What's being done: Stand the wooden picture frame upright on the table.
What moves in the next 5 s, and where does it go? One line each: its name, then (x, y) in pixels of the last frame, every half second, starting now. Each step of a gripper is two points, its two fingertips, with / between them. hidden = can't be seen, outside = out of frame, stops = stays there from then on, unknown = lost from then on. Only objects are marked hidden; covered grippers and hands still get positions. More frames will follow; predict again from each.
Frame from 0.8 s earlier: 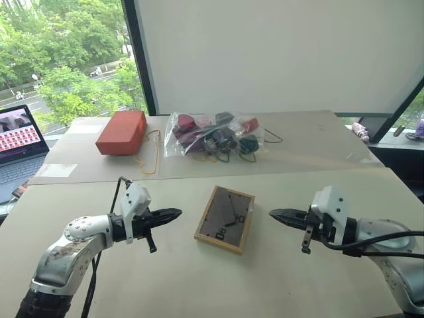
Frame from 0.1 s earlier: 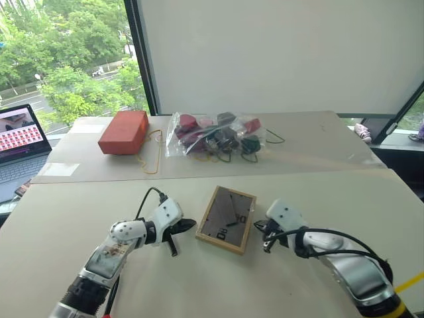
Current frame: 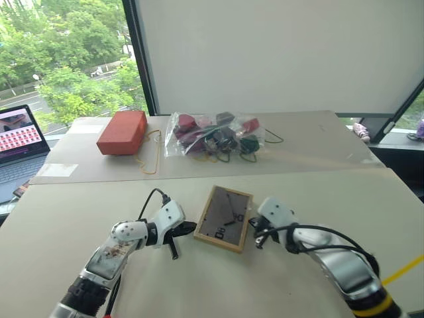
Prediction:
wooden picture frame: (224, 219) (217, 222) (217, 222) (218, 221) (216, 220) (215, 219) (217, 220) (220, 222) (223, 225) (221, 223) (224, 207)
left gripper: (197, 224)/(197, 226) (194, 246)/(195, 248) (199, 232)/(198, 241) (204, 219)/(201, 235) (205, 220)/(201, 234) (205, 222)/(201, 233) (206, 223)/(203, 233) (208, 225)/(205, 236) (212, 229)/(208, 239) (209, 227)/(205, 238) (196, 224)/(197, 238)
right gripper: (248, 222)/(249, 220) (239, 221)/(240, 219) (240, 226)/(242, 224) (242, 231)/(243, 229) (240, 215)/(244, 210) (239, 194)/(247, 186) (211, 199)/(220, 189) (198, 213)/(206, 204) (234, 215)/(247, 203) (248, 252)/(245, 221) (246, 223)/(247, 201)

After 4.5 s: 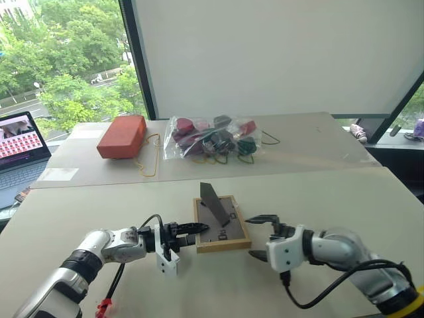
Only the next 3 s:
wooden picture frame: (221, 223) (224, 207) (227, 192) (230, 184) (229, 197) stops
left gripper: (209, 227)/(205, 238) (196, 224)/(197, 238) (183, 220)/(189, 238) (173, 218)/(183, 238) (174, 218)/(184, 240) (151, 214)/(168, 224) (132, 210)/(154, 211)
right gripper: (248, 252)/(245, 221) (246, 223)/(247, 201) (244, 195)/(248, 182) (240, 177)/(247, 171) (237, 189)/(252, 176) (262, 204)/(282, 195) (282, 216)/(303, 215)

